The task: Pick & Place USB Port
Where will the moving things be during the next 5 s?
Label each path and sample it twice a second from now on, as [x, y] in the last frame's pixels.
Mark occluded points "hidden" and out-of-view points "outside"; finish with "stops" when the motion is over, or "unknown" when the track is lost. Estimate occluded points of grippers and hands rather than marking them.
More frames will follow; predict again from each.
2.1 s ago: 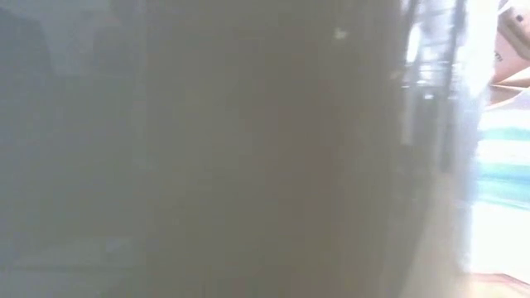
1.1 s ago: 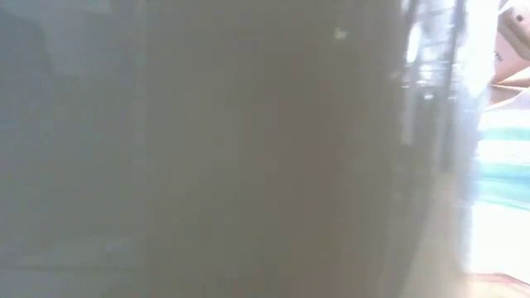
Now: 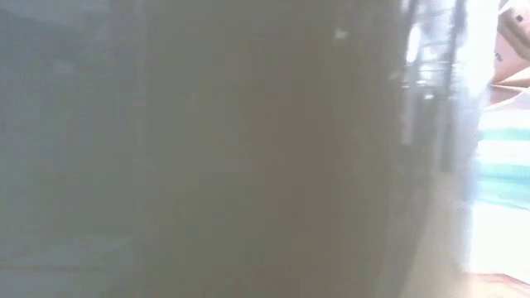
glossy gray container: [238, 149] [238, 149] [238, 149] [239, 149] [242, 149] [250, 149] [257, 149] [263, 149] stops

